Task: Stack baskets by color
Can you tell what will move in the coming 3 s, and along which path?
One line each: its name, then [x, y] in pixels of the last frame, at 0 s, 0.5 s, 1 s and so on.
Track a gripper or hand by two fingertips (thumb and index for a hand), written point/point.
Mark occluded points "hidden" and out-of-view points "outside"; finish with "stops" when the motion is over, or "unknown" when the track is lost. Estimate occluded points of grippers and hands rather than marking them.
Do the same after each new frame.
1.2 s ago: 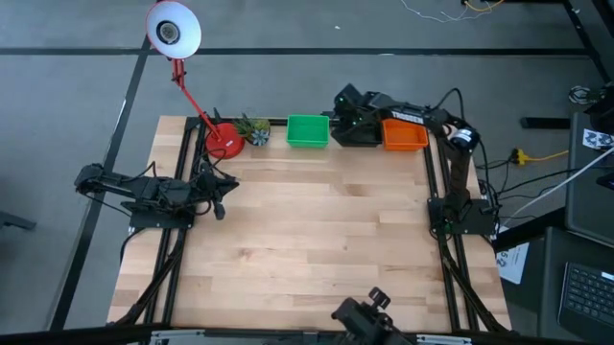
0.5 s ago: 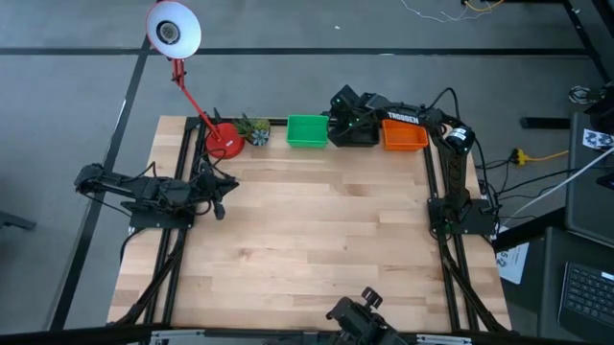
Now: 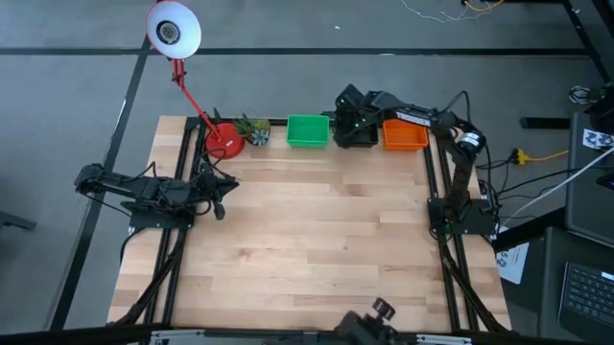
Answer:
human hand: outside outside [13, 235]/[19, 246] [46, 153]/[53, 163] outside outside outside
robot's right gripper: [347, 132]/[349, 129] [344, 155]/[345, 152] [356, 193]/[356, 190] [373, 207]/[373, 204] [385, 198]/[384, 194] [391, 197]/[391, 193] [390, 198]/[390, 194]

